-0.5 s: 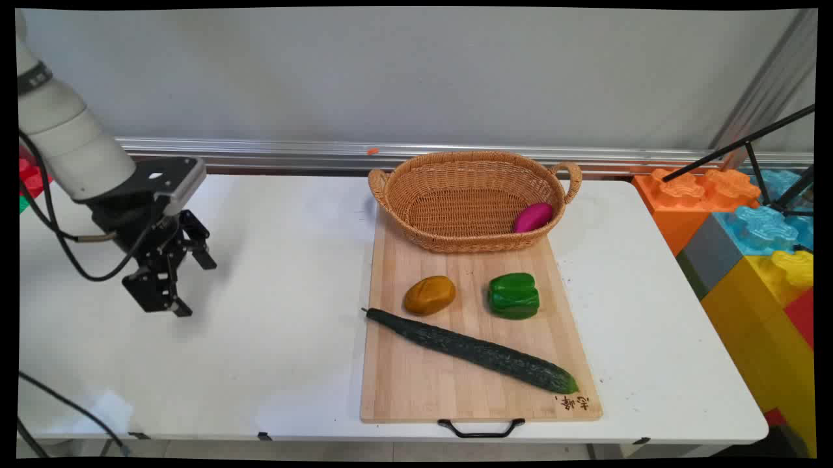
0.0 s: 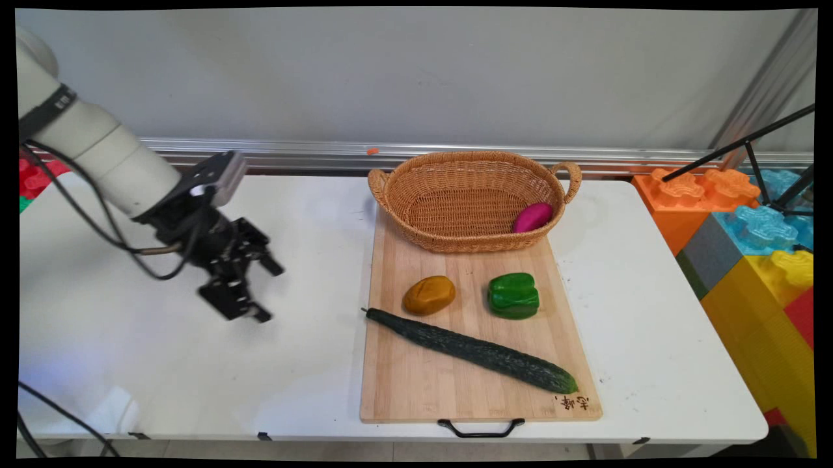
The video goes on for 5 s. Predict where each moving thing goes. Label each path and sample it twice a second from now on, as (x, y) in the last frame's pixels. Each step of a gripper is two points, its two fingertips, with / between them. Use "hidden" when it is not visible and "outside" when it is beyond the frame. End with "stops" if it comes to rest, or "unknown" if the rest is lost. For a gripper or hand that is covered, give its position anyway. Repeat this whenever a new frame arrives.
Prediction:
yellow-brown potato: (429, 295) (429, 295) (429, 295) (429, 295) (429, 295) (429, 295) (431, 289) (464, 236) (490, 193) (502, 184) (502, 196)
black robot gripper: (267, 319)/(280, 270) (339, 311)/(340, 262) (411, 304)/(399, 253) (419, 308)/(405, 259) (421, 312)/(405, 264) (433, 312)/(416, 266) (431, 299)/(420, 272) (466, 244)/(456, 221) (495, 203)/(485, 182) (510, 189)/(499, 171) (514, 195)/(502, 179)

